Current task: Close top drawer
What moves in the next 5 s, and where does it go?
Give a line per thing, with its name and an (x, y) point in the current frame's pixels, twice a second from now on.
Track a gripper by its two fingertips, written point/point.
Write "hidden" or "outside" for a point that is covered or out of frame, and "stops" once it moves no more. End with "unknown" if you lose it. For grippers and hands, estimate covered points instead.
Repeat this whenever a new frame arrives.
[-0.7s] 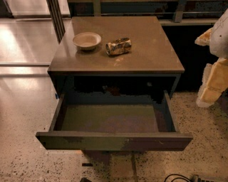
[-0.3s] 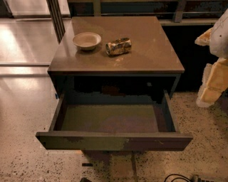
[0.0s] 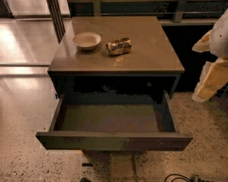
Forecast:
robot gripper with yellow fingers: (193, 49)/(197, 100) (190, 66)/(192, 82) (182, 92)/(183, 96) (169, 121)/(170, 124) (163, 131)/(164, 135) (157, 136)/(158, 140) (143, 147)/(144, 151) (129, 158)/(130, 162) (125, 161)/(126, 164) (123, 158)/(124, 162) (118, 155)/(119, 158)

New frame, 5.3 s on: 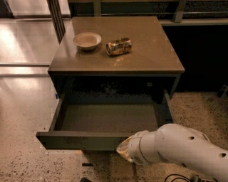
grey top drawer: (114, 120) (114, 118) (114, 113) (114, 111) (115, 103) (115, 103) (115, 102) (115, 97) (115, 95) (115, 92) (115, 89)
robot gripper with yellow fingers: (117, 148)/(117, 151) (116, 145)/(116, 148) (112, 137)/(113, 139) (112, 135)/(112, 137) (113, 128)/(113, 130) (113, 126)/(113, 128) (113, 123)/(113, 125) (114, 120)/(114, 122) (116, 115)/(116, 117) (120, 109)/(120, 111) (124, 102)/(123, 104)

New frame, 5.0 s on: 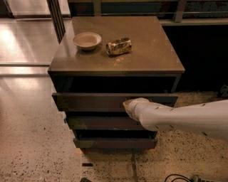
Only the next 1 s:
robot gripper with yellow fingers: (124, 102)/(123, 104) (128, 100)/(128, 102) (133, 98)/(132, 100)

